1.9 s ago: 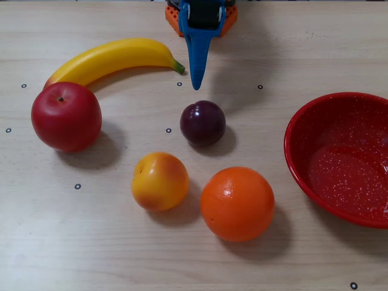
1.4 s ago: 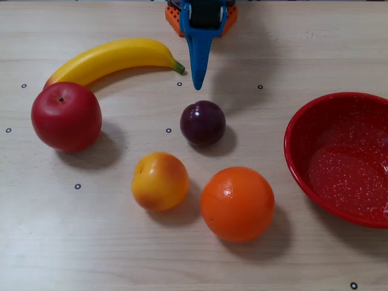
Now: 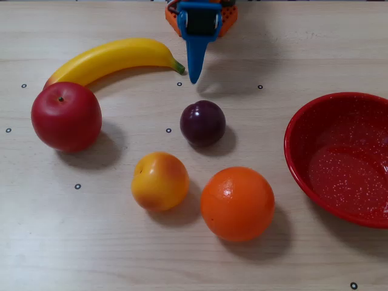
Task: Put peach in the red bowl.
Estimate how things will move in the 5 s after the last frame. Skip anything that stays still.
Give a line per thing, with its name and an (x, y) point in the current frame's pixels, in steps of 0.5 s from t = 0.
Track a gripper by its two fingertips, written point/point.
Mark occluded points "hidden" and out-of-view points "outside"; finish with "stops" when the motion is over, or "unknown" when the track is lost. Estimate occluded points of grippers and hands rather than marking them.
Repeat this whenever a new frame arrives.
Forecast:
blue robot gripper: (193, 81)/(193, 82) (173, 62)/(173, 63) (152, 43)/(152, 44) (131, 24)/(132, 25) (120, 47)/(126, 50) (109, 70)/(121, 75) (104, 88)/(139, 99) (100, 109)/(157, 127) (102, 124)/(162, 145) (125, 127)/(164, 157) (143, 131)/(162, 174)

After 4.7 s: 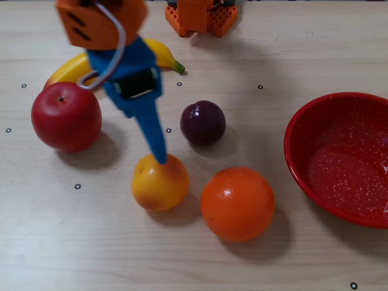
blue robot gripper: (138, 127)/(162, 163) (147, 134)/(161, 181) (155, 142)/(160, 199) (157, 147)/(164, 204) (158, 151)/(167, 209) (160, 155)/(170, 214) (160, 158)/(172, 217) (161, 162)/(173, 221) (160, 164)/(173, 222) (160, 164)/(172, 219) (159, 164)/(170, 216)

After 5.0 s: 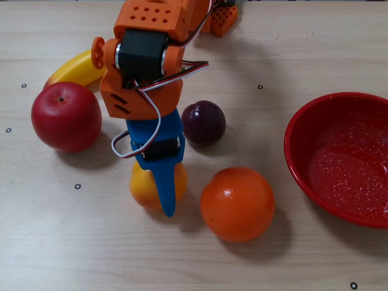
yellow peach: (158, 179) (158, 179) (159, 176) (159, 161) (148, 139) (150, 92) (263, 53) (348, 39) (366, 85) (364, 145) (358, 153)
blue robot gripper: (159, 164)/(170, 216) (159, 164)/(170, 216) (160, 161)/(171, 213) (160, 147)/(170, 197) (153, 128)/(160, 176) (152, 88)/(166, 126) (234, 53)/(294, 72) (312, 47)/(377, 52) (331, 92)/(387, 94) (329, 146)/(387, 155) (323, 153)/(387, 162)

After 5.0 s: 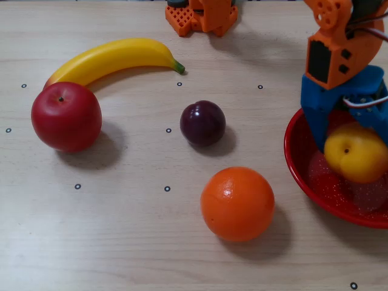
yellow peach: (358, 153) (369, 179) (357, 187) (352, 189) stops
blue robot gripper: (323, 153)/(387, 162) (329, 154)/(387, 149) (339, 154)/(387, 141) (331, 133)/(356, 126) (307, 97)/(315, 96) outside outside outside outside (201, 59)/(201, 61) (202, 81)/(202, 83)

